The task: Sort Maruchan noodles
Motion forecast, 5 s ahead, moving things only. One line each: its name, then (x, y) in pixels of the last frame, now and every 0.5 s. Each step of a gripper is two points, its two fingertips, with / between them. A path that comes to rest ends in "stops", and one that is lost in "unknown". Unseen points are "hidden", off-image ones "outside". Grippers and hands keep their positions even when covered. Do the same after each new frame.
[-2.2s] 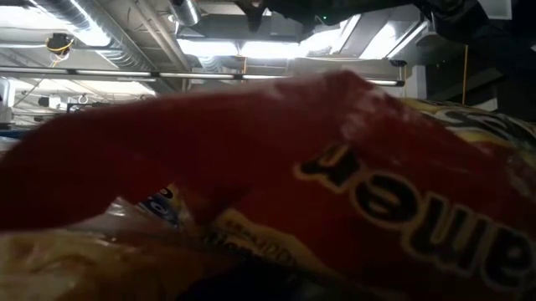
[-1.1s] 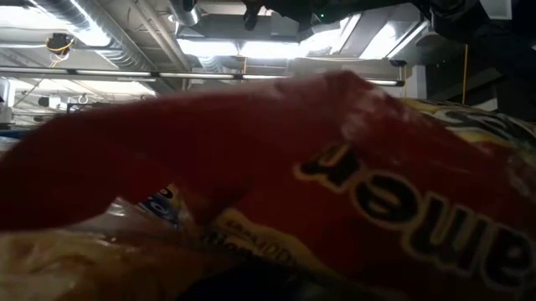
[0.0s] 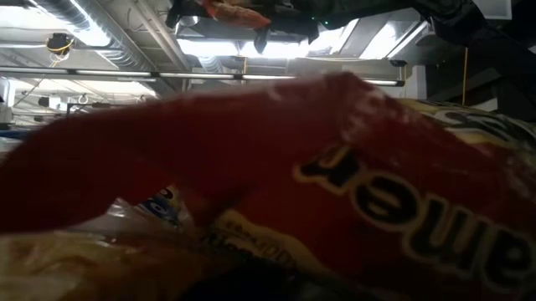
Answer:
orange ramen packet: (235, 13) (257, 70) hidden hidden hidden hidden hidden hidden hidden hidden hidden
robot's left gripper: (217, 15)/(222, 1) (188, 12)/outside (183, 15)/(191, 3) (181, 18)/(189, 6) (180, 18)/(188, 7) (181, 18)/(189, 6) (181, 18)/(189, 6) (181, 25)/(189, 14) (182, 36)/(190, 25) stops
robot's right gripper: (236, 5)/(235, 10) (255, 60)/(256, 64) (295, 87)/(297, 90) (304, 94)/(306, 97) (273, 124)/(275, 128) (269, 133)/(271, 137) (273, 141)/(275, 144) (274, 143)/(277, 146) (275, 153)/(281, 159) (279, 159)/(290, 168) (293, 146)/(304, 149)

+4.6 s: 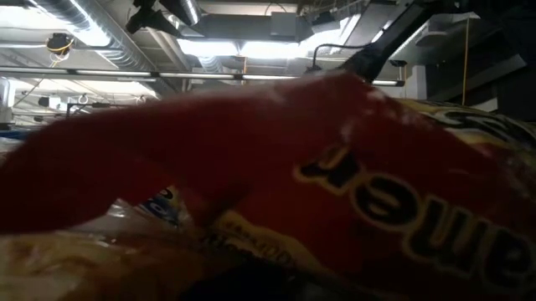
robot's right gripper: (278, 155)/(290, 164) (296, 143)/(308, 145) (303, 163)/(310, 162) (292, 178)/(299, 177) (273, 159)/(280, 160) (302, 162)/(309, 160) (316, 165)/(323, 163) (282, 161)/(288, 160) (269, 172)/(275, 172) (291, 149)/(298, 148) (317, 181)/(323, 178)

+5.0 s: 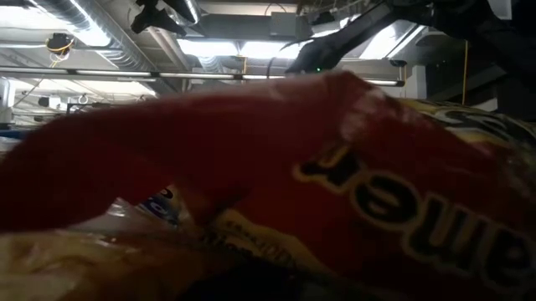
red ramen packet: (310, 188) (310, 188) (310, 188) (310, 188) (309, 189) (306, 192) (303, 195) (301, 196) (301, 196) (305, 187) (313, 165)
robot's left gripper: (187, 34)/(194, 22) (187, 34)/(194, 22) (187, 34)/(194, 22) (190, 23)/(195, 8) outside outside outside outside (187, 1)/outside (189, 0)/outside outside
robot's right gripper: (317, 181)/(323, 178) (298, 180)/(304, 179) (310, 177)/(318, 177) (299, 102)/(305, 107) (364, 53)/(368, 63) (356, 111)/(374, 153) (332, 165)/(349, 209) (330, 149)/(340, 198) (352, 126)/(365, 183) (475, 135)/(474, 163) outside

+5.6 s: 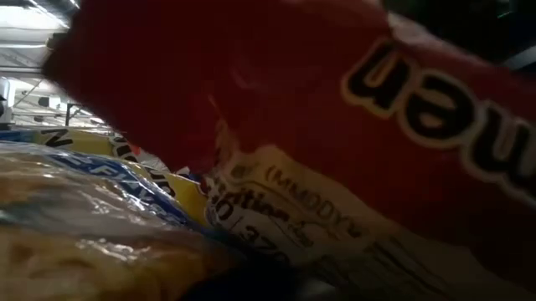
robot's right gripper: (407, 216)/(416, 207) (346, 164)/(365, 174) (322, 110)/(349, 141) (313, 162)/(342, 163) (347, 178)/(365, 175) (343, 121)/(344, 121) (345, 38)/(345, 38) (372, 32)/(373, 32) (375, 37)/(375, 37) (447, 61)/(447, 61) (503, 124)/(503, 124)

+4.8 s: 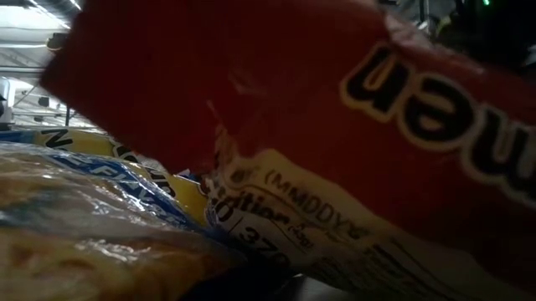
robot's left gripper: (222, 6)/outside (229, 22)/(232, 6) (230, 24)/(232, 8) (227, 19)/(229, 2) (225, 20)/(226, 3) (223, 22)/(225, 5) (223, 23)/(225, 5) (223, 23)/(225, 6) (224, 22)/(226, 6) (224, 24)/(226, 8) (223, 27)/(226, 11)
robot's right gripper: (494, 104)/(494, 104) (501, 134)/(501, 134) (458, 136)/(477, 134) (363, 122)/(363, 125) (376, 183)/(352, 165) (340, 212)/(323, 183) (339, 192)/(336, 186) (369, 111)/(369, 110) (405, 82)/(407, 81) (425, 105)/(429, 105) (424, 130)/(432, 130)

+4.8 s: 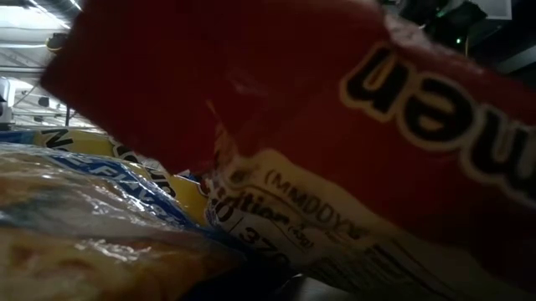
red ramen packet: (322, 138) (322, 138) (322, 138) (322, 138) (322, 138) (322, 138) (322, 138) (322, 138) (427, 171) (456, 177) (440, 203)
robot's left gripper: (223, 27)/(226, 11) (223, 27)/(226, 11) (223, 27)/(226, 12) (223, 27)/(226, 11) (223, 27)/(226, 11) (224, 17)/outside (221, 14)/outside (222, 15)/outside (222, 18)/outside stops
robot's right gripper: (427, 124)/(431, 124) (419, 133)/(447, 133) (420, 120)/(453, 114) (446, 156)/(470, 154) (444, 149)/(466, 150) (352, 58)/(359, 76) outside/(362, 76) (404, 73)/(333, 156) (438, 214)/(388, 235) (449, 208)/(448, 209) (399, 64)/(399, 64)

